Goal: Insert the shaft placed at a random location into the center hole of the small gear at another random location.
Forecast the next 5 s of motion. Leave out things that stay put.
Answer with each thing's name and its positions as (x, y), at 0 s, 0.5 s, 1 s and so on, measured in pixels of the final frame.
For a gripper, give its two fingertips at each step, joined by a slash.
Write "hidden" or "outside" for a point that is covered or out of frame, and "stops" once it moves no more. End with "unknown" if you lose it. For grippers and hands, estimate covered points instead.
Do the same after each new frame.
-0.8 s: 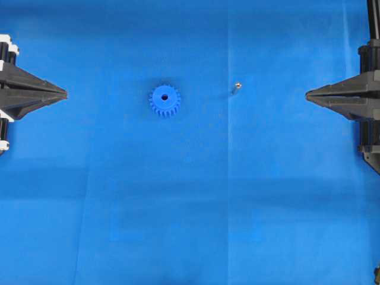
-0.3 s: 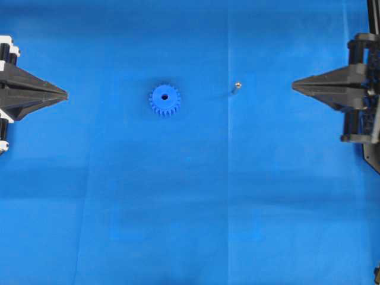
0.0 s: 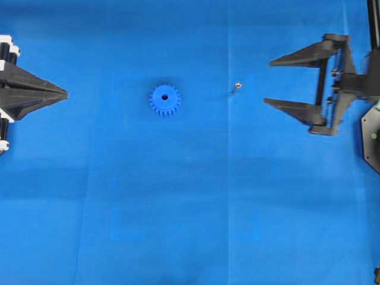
small metal shaft: (237, 87) (237, 87) (237, 87) (237, 89) (238, 82) (241, 74) (226, 71) (178, 79) (166, 88) (160, 92) (159, 89)
robot's right gripper: (266, 100)/(272, 59) (238, 94)/(248, 65) (228, 95)/(238, 70) (232, 90)/(233, 87) (233, 84)/(234, 81) (239, 70)/(240, 67) (217, 73)/(218, 69) (169, 80)/(170, 77) (153, 90)/(154, 87) (154, 94)/(155, 91) (152, 89)/(153, 86)

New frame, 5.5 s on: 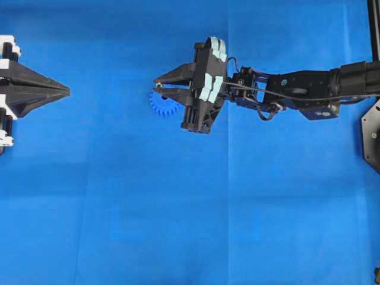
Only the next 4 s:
small metal shaft: (159, 85) (161, 91) (162, 93) (163, 94) (165, 95) stops
robot's right gripper: (152, 85)/(153, 82) (155, 91)/(156, 88) (156, 91)/(157, 88) (158, 93)/(159, 90) (159, 95)/(160, 92) (154, 109)/(165, 79) (152, 105)/(163, 74) (152, 95)/(163, 60) (162, 97)/(173, 62)

